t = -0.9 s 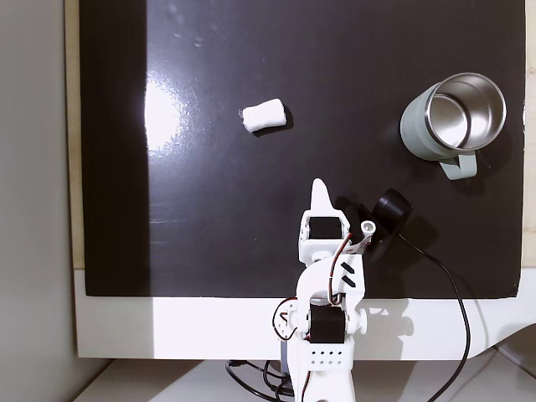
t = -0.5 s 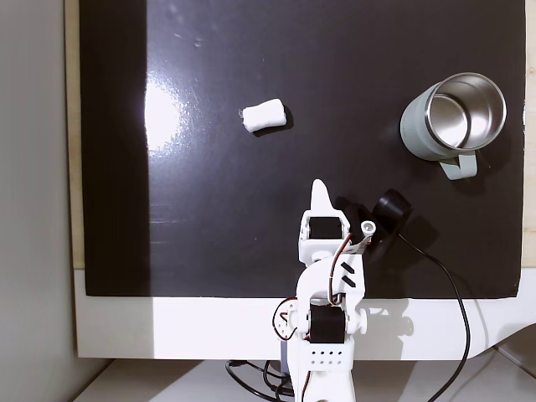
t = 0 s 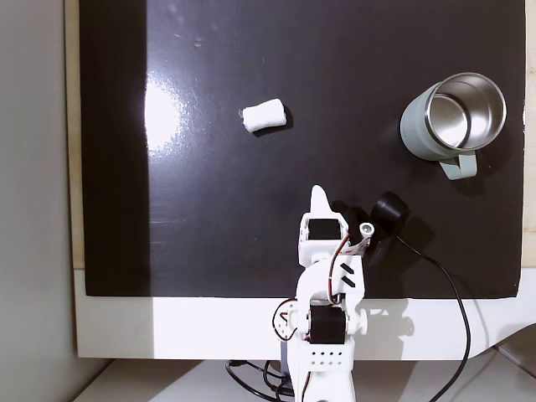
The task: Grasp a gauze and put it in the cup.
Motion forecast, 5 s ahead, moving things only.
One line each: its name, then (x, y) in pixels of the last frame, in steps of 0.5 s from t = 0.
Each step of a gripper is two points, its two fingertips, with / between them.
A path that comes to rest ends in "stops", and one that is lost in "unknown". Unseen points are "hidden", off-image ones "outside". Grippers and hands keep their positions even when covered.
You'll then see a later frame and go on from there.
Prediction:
white gauze roll: (264, 116) (264, 116) (264, 116) hidden hidden hidden hidden hidden hidden (463, 118) (471, 110)
gripper: (321, 188)/(321, 188) (306, 174)/(306, 174) (297, 147)/(297, 139) (275, 138)/(265, 103) (271, 134)/(263, 101) (268, 127)/(260, 99) (267, 129)/(263, 117) (263, 120)/(261, 113) (309, 112)/(309, 102) (430, 129)/(434, 120) (477, 119)/(483, 111)

